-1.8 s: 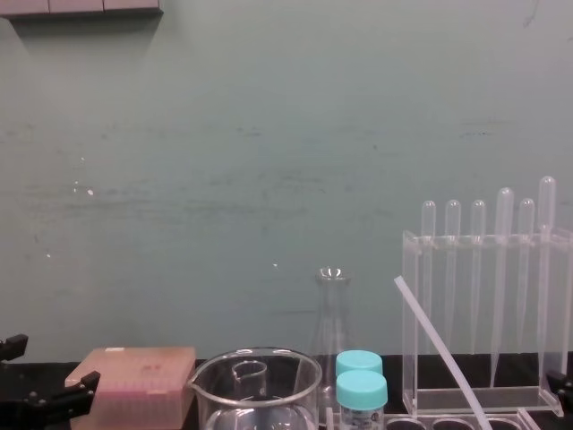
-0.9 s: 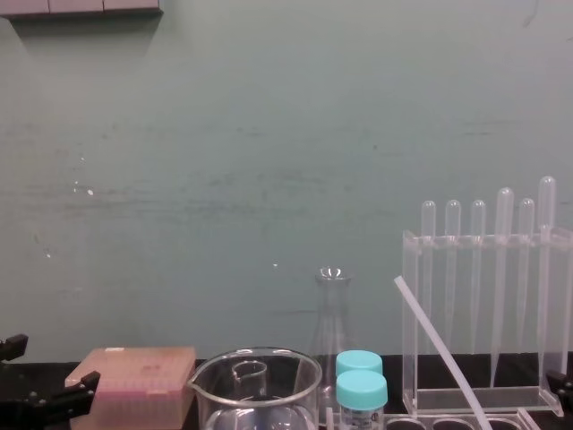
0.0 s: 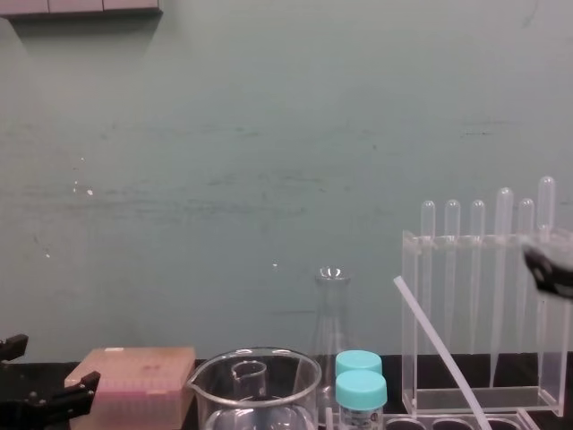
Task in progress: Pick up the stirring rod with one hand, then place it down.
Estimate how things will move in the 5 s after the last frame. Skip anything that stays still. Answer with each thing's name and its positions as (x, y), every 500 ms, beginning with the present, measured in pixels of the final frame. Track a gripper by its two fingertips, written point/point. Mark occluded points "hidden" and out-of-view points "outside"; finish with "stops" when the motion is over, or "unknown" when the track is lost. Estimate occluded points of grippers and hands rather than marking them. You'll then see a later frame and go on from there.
white stirring rod: (461, 381) (461, 381) (461, 381) (461, 381) (461, 381) (462, 381) (463, 382) (474, 323) (485, 264) (488, 257) (490, 265)
right black gripper: (527, 255)/(571, 213) (413, 229)/(480, 181) (388, 305)/(442, 279) (391, 317)/(437, 294) (394, 329)/(432, 310) (401, 335)/(429, 321) (415, 331)/(430, 325) (432, 263)/(449, 259) (450, 196)/(468, 192) (454, 189)/(473, 185) (455, 197)/(474, 193)

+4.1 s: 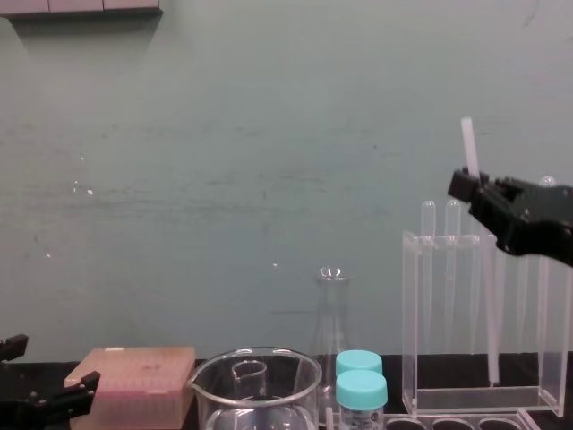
white stirring rod: (487, 252) (489, 259) (490, 266) (492, 273) (492, 273) (492, 273) (492, 273) (492, 273) (492, 273) (492, 273) (489, 278)
right black gripper: (453, 183)/(472, 179) (454, 191)/(473, 187) (455, 199)/(474, 195) (457, 207)/(475, 202) (457, 207)/(475, 202) (457, 207)/(475, 202) (457, 207)/(475, 202) (457, 207)/(475, 202) (457, 207)/(475, 202) (457, 207)/(475, 202) (453, 211)/(472, 206)

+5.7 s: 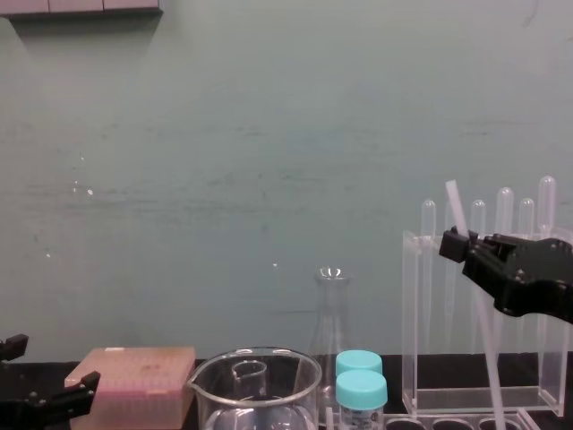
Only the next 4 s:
white stirring rod: (482, 308) (464, 335) (461, 360) (462, 363) (462, 371) (462, 378) stops
right black gripper: (444, 243)/(461, 238) (424, 273)/(440, 268) (418, 300)/(433, 295) (418, 303)/(433, 298) (410, 304)/(431, 292) (400, 294)/(437, 270) (444, 242)/(500, 218) (493, 242)/(557, 221) (511, 310)/(571, 287)

